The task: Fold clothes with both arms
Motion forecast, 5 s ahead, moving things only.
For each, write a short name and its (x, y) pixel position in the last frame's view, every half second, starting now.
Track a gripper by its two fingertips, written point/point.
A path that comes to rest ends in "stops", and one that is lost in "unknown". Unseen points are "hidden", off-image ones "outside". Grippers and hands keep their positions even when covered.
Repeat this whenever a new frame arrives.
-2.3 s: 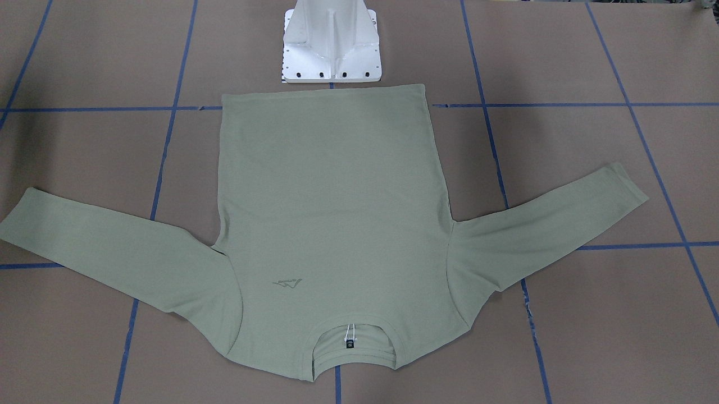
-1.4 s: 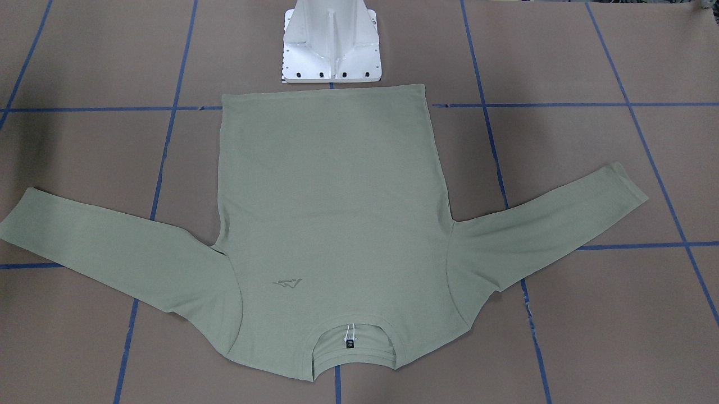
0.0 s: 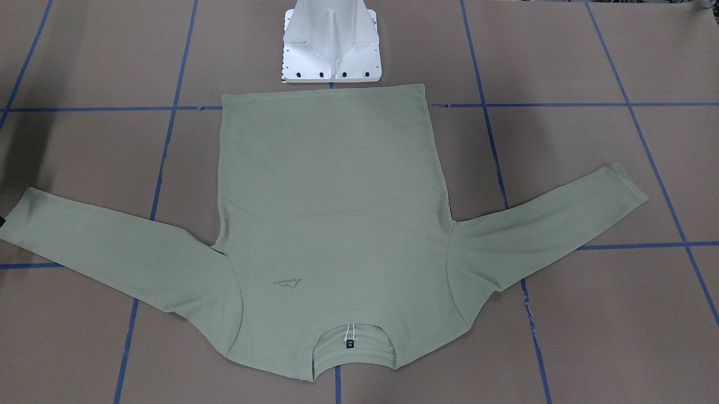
green long-sleeve shirt: (331, 232) (331, 232) (331, 232) (331, 232) (331, 232) (332, 232) (338, 232) (349, 232) (356, 232) (359, 232) (362, 232)
robot's right gripper: (2, 226)/outside (14, 232)/outside (15, 233)/outside (15, 236)/outside (11, 236)/(9, 236) (14, 235)/(12, 235) (34, 223)/(31, 223) (151, 212)/(148, 211) (255, 238)/(252, 237) (323, 245)/(321, 244) (386, 243)/(384, 242)

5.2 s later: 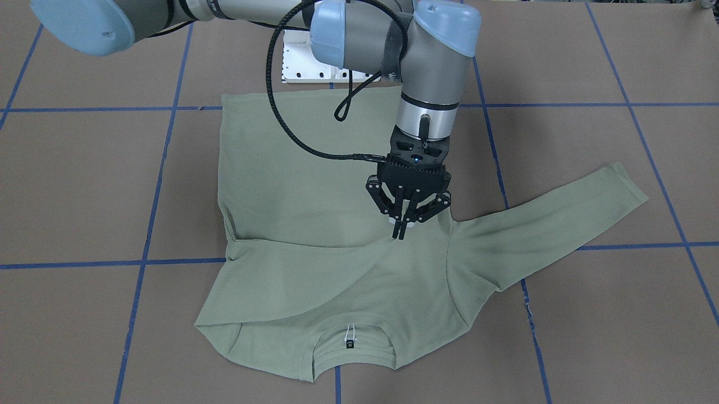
robot's left gripper: outside outside outside outside outside outside/(701, 177) (676, 176)/(641, 168) (651, 172)/(625, 169) (635, 172)/(610, 169) (625, 172)/(601, 167) (621, 171)/(604, 168)
robot's right gripper: (400, 237)/(397, 236) (415, 217)/(412, 217) (437, 231)/(420, 229) (446, 247)/(395, 240) (346, 271)/(293, 268) (195, 273)/(138, 280) (112, 266)/(55, 277) (102, 263)/(47, 274) stops

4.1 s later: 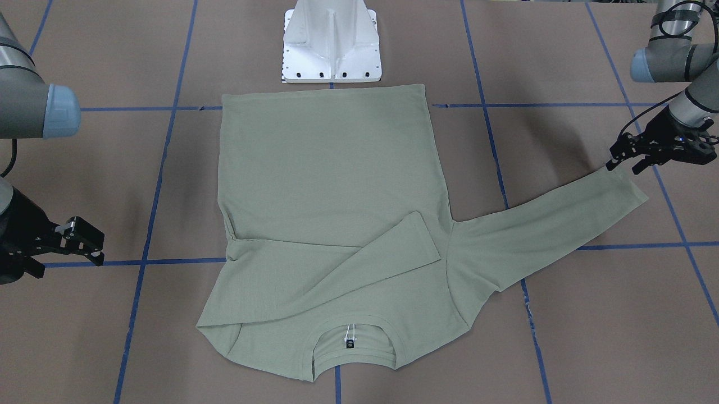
green long-sleeve shirt: (363, 232) (363, 232) (363, 232) (363, 232) (362, 233) (361, 233) (352, 234) (344, 235) (338, 235) stops
robot's left gripper: (632, 172)/(608, 169) (625, 172)/(601, 167) (621, 171)/(604, 168) (620, 171)/(608, 169) (609, 172)/(608, 172) (588, 186)/(588, 186) (544, 222)/(543, 222) (444, 225)/(444, 224) (330, 219)/(329, 219) (279, 228)/(279, 228) (252, 218)/(252, 218)
robot's right gripper: (101, 262)/(45, 273) (100, 261)/(45, 273) (100, 261)/(45, 272) (100, 261)/(45, 273) (101, 260)/(45, 272) (101, 260)/(46, 271) (101, 260)/(45, 271) (81, 263)/(25, 272) (34, 261)/outside stops

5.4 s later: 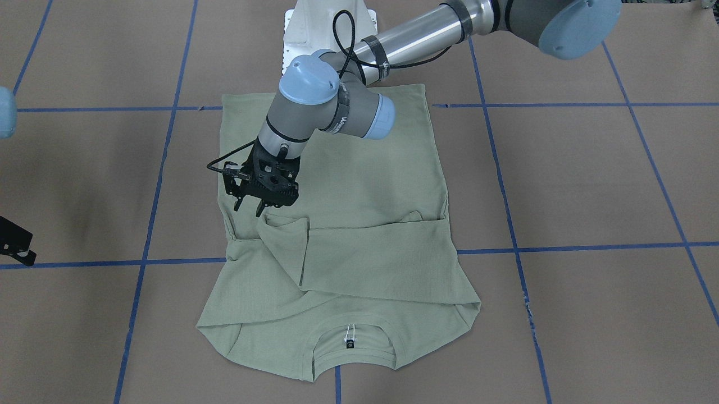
robot's left gripper: (255, 214)/(240, 210) (305, 223)/(261, 211) (403, 248)/(360, 233) (476, 261)/(433, 242) (489, 263)/(446, 242) (492, 264)/(449, 242) (492, 264)/(449, 242) (491, 264)/(448, 241) stops
robot's right gripper: (31, 261)/outside (68, 262)/(13, 271) (175, 250)/(127, 254) (266, 228)/(219, 228) (309, 227)/(268, 227) (313, 233)/(283, 234) (315, 230)/(291, 232) (308, 230)/(298, 231) (297, 240)/(296, 240) (244, 264)/(243, 264) (217, 278)/(216, 278)

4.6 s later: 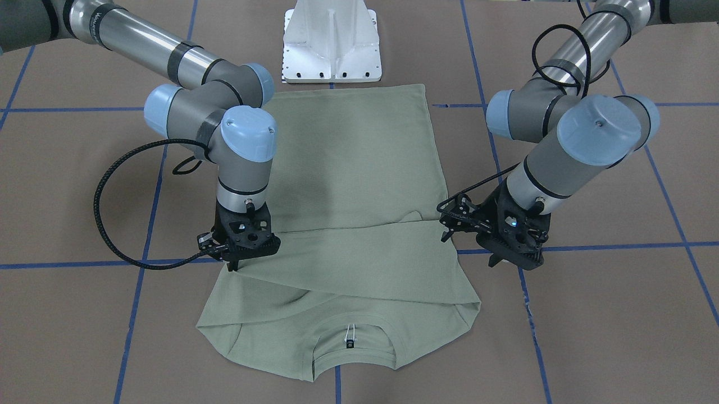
robot's left gripper: (488, 262)/(445, 239) (487, 261)/(444, 238) (488, 254)/(445, 231) (505, 210)/(463, 190) (479, 144)/(442, 129) (442, 107)/(411, 98) (430, 89)/(402, 84) (432, 92)/(404, 90) (427, 89)/(402, 86) stops
robot's right gripper: (233, 268)/(233, 268) (219, 282)/(217, 282) (246, 283)/(216, 289) (245, 230)/(201, 234) (232, 159)/(192, 159) (225, 119)/(191, 120) (230, 111)/(199, 112) stops

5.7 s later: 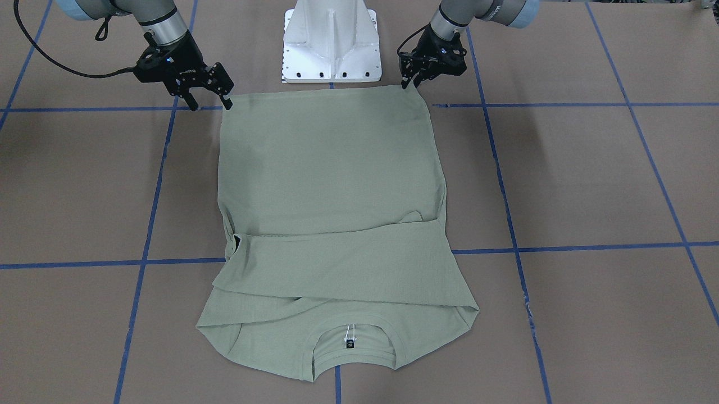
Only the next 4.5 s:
green long-sleeve shirt: (336, 235) (336, 235) (336, 235) (336, 235) (336, 235) (336, 235) (335, 233) (335, 232) (330, 211) (322, 181)
robot's left gripper: (413, 89)/(401, 87) (405, 87)/(404, 87) (401, 85)/(400, 85) (397, 83)/(396, 83) (396, 83)/(395, 83) (396, 84)/(395, 83) (396, 83)/(395, 83) (395, 82)/(394, 82) (405, 41)/(404, 41) (398, 18)/(397, 18)
robot's right gripper: (229, 110)/(198, 111) (228, 107)/(198, 105) (231, 99)/(206, 90) (234, 97)/(210, 88) (240, 99)/(220, 92) (238, 100)/(220, 94) (238, 101)/(229, 98) (231, 100)/(230, 100) (207, 54)/(206, 54) (201, 26)/(200, 26)

